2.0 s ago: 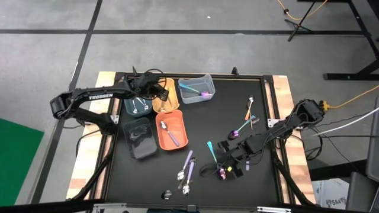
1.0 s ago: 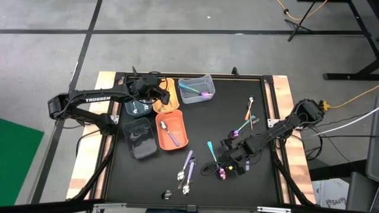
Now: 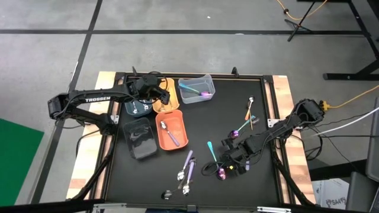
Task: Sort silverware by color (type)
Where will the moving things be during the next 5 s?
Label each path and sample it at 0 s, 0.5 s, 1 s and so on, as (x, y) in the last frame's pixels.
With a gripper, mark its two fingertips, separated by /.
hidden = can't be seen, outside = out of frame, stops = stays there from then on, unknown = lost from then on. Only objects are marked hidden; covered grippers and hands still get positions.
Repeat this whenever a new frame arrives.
black spoon: (217, 167) (217, 167) (217, 166) (216, 165) (215, 164) (214, 159) (214, 154) stops
robot's left gripper: (168, 92)/(169, 93) (168, 92)/(169, 93) (168, 92)/(169, 93) (168, 92)/(169, 93) (168, 92)/(170, 94) (172, 97)/(173, 98) (172, 97)/(174, 99) (175, 107)/(176, 109) (175, 111)/(177, 113) stops
robot's right gripper: (226, 160)/(226, 160) (227, 160)/(226, 158) (226, 159)/(226, 159) (225, 160)/(225, 159) (221, 160)/(221, 160) (219, 153)/(219, 153) (220, 153)/(220, 153) (220, 153)/(220, 153) (210, 156)/(210, 153) stops

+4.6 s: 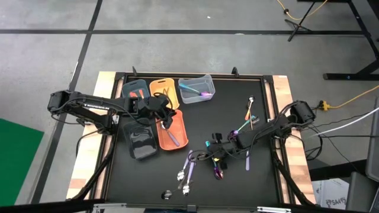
black spoon: (213, 154) (213, 154) (211, 151) (203, 140) (178, 122) (173, 122) (172, 120) (173, 120) (173, 120) (170, 120) (166, 121)
robot's left gripper: (175, 111)/(177, 113) (175, 111)/(177, 113) (177, 117)/(177, 119) (168, 112)/(168, 115) (160, 112)/(159, 115) (167, 116)/(166, 120) (175, 120)/(174, 123) (174, 120)/(173, 124) (173, 122)/(172, 124) stops
robot's right gripper: (209, 156)/(209, 153) (208, 155)/(208, 154) (205, 152)/(205, 152) (202, 137)/(202, 137) (172, 124)/(172, 124) (166, 125)/(166, 125) (165, 122)/(165, 122) (165, 121)/(165, 121) (165, 121)/(165, 121) (165, 121)/(164, 120) (172, 117)/(171, 112)

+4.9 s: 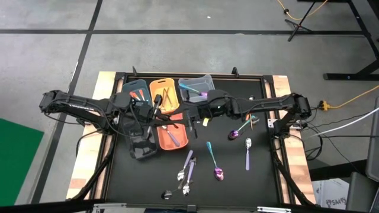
black spoon: (168, 120) (162, 124) (151, 132) (143, 138) (142, 140) stops
robot's left gripper: (174, 124)/(174, 124) (170, 130)/(170, 130) (152, 135)/(152, 135) (139, 138)/(139, 138) (138, 140)/(138, 140) (136, 140)/(138, 141) (137, 140)/(139, 141) (148, 144)/(149, 145) (156, 146)/(156, 147) (157, 143)/(157, 145) (157, 143)/(157, 145)
robot's right gripper: (167, 119)/(166, 114) (194, 117)/(194, 113) (200, 122)/(200, 118) (199, 123)/(199, 119) (199, 123)/(198, 120) (199, 124)/(199, 120) (203, 125)/(202, 121) (207, 134)/(207, 131) (213, 144)/(215, 142) (215, 154)/(217, 151) (212, 159)/(214, 157)

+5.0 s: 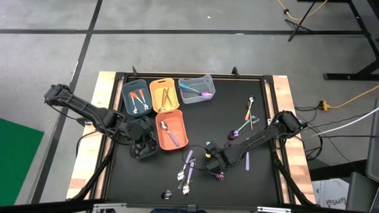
iridescent teal and purple spoon: (215, 162) (214, 162) (214, 162) (217, 160) (207, 133) (197, 95) (192, 82) (191, 86) (193, 88) stops
robot's left gripper: (157, 143)/(157, 145) (157, 143)/(157, 145) (157, 143)/(157, 145) (157, 143)/(157, 145) (159, 137)/(159, 139) (161, 127)/(161, 129) (161, 121)/(162, 123) stops
robot's right gripper: (212, 159)/(214, 157) (210, 160)/(213, 158) (210, 160)/(212, 159) (214, 156)/(214, 156) (204, 130)/(204, 130) (191, 86)/(191, 86) (187, 79)/(187, 79) (187, 85)/(187, 85) (192, 86)/(192, 86) stops

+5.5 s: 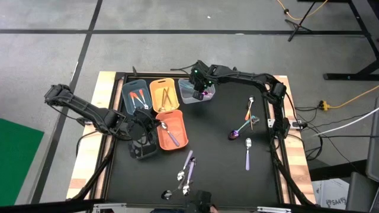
robot's right gripper: (194, 88)/(195, 86) (202, 98)/(203, 95) (215, 120)/(215, 117) (221, 132)/(220, 128) (226, 132)/(227, 129) (241, 127)/(243, 124) (246, 140)/(248, 139) (245, 147)/(248, 147) (245, 153)/(248, 152) stops

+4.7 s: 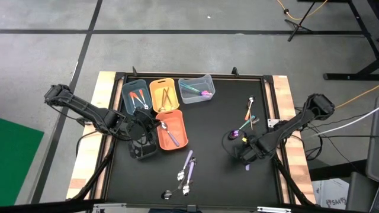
lavender-handled silver spoon: (248, 154) (247, 154) (247, 155) (240, 152) (217, 143) (196, 135) (183, 127) (176, 129) stops
robot's right gripper: (245, 151)/(248, 151) (246, 153)/(249, 153) (247, 152)/(247, 152) (240, 148)/(240, 148) (223, 143)/(223, 143) (193, 133)/(193, 133) (180, 122)/(180, 122) (172, 129)/(172, 129) (174, 128)/(174, 128) (174, 129)/(175, 128) (174, 128)/(175, 125)

